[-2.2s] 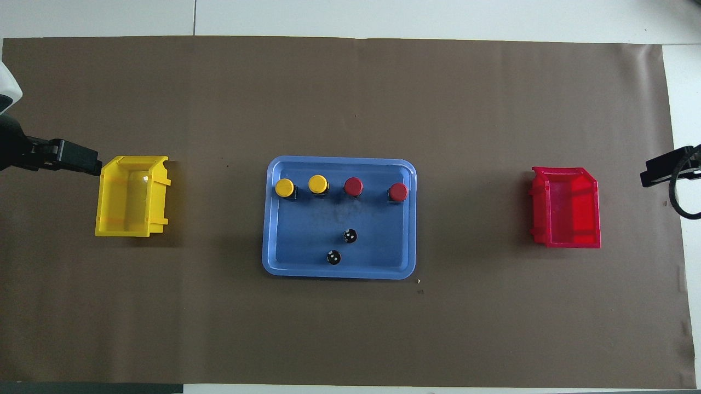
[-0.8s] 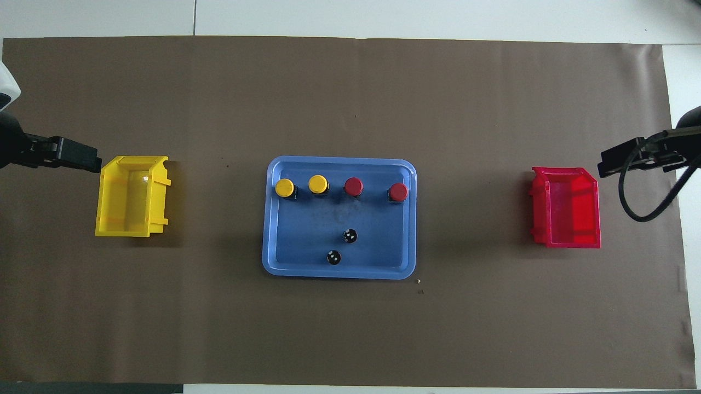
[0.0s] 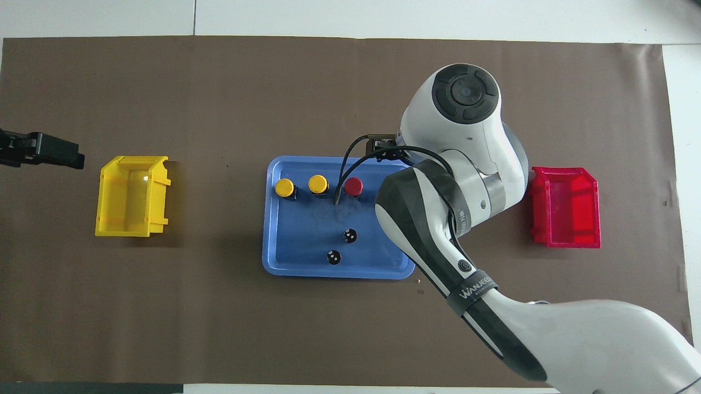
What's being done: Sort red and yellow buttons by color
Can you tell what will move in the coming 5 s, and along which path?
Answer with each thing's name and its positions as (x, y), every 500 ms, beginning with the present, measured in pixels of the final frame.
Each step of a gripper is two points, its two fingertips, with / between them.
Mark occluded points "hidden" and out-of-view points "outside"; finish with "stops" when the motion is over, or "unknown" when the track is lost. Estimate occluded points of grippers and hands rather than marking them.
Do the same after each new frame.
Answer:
red button: hidden (398, 193) hidden hidden (583, 190) (575, 209) (568, 217) (567, 221) hidden hidden (567, 221)
yellow button: (286, 188) (286, 188) (286, 188) (286, 188) (286, 188) (286, 188) (286, 188) (271, 184) (143, 176) (113, 192) (124, 212)
robot's left gripper: (76, 161)/(16, 160) (64, 161)/(4, 162) (70, 151)/(12, 153) (201, 151)/(152, 153) (286, 171)/(253, 173) (294, 186)/(263, 187) (294, 185)/(277, 186) (278, 181)/(259, 182) (114, 165)/(93, 165) (121, 193)/(102, 193) (124, 208)/(105, 209)
robot's right gripper: (423, 162)/(379, 159) (414, 187)/(375, 186) (413, 197)/(382, 198) (434, 176)/(414, 176) (606, 185)/(586, 189) (595, 207)/(577, 211) (581, 216)/(564, 221) (584, 218)/(558, 226) (575, 166)/(536, 175) (379, 175)/(333, 175) (369, 176)/(327, 175)

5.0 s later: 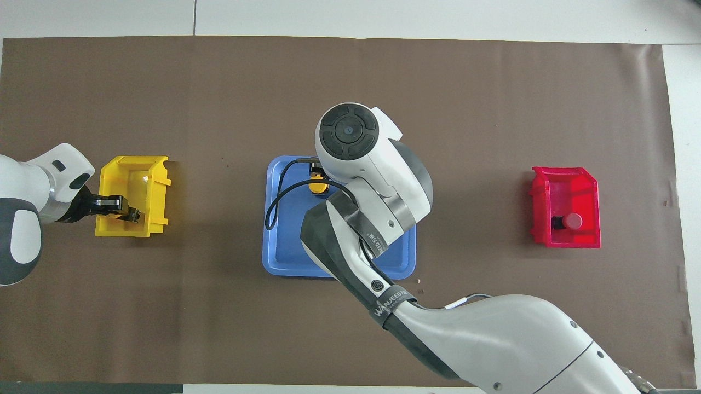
red button: hidden hidden hidden hidden (566, 175) (570, 183) (569, 189) stops
yellow button: (318, 185) (318, 185) (318, 185) (318, 185) (318, 185) (318, 185) (318, 185) (318, 185) (313, 183) (244, 157) (115, 154)
robot's left gripper: (124, 208)/(106, 209) (132, 211)/(114, 212) (138, 211)/(111, 212) (112, 184)/(70, 184) (122, 144)/(67, 140) (302, 160)/(260, 160) (331, 176)/(291, 177) (334, 181)/(298, 183) (325, 180)/(307, 182) (242, 147)/(221, 149) (115, 148)/(95, 147)
robot's right gripper: (368, 177)/(327, 175) (369, 188)/(336, 187) (363, 188)/(345, 187) (464, 153)/(443, 156) (589, 167)/(570, 173) (593, 175)/(576, 183) (583, 184)/(567, 192) (579, 186)/(561, 195) (622, 162)/(582, 180) (673, 169)/(622, 180) (685, 168)/(625, 178)

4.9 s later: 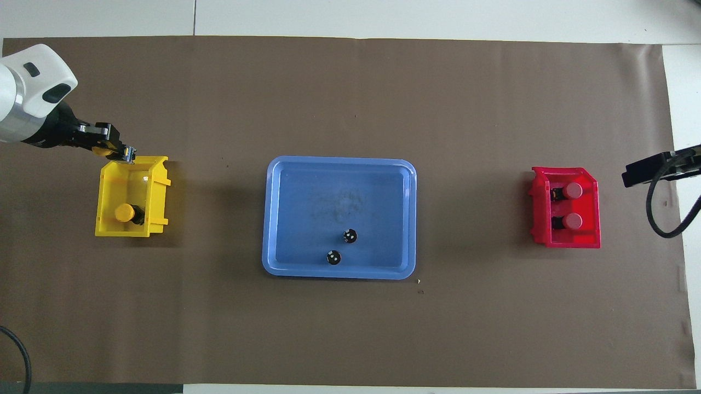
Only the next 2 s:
yellow button: (114, 151) (122, 171) (131, 175) stops
robot's left gripper: (116, 145)/(95, 144) (119, 168)/(101, 167) (133, 174)/(115, 172) (134, 171)/(112, 169) (97, 139)/(48, 133)
robot's right gripper: (688, 169)/(629, 179) (679, 168)/(621, 177) (672, 167)/(614, 178) (669, 174)/(611, 183) (667, 174)/(609, 183)

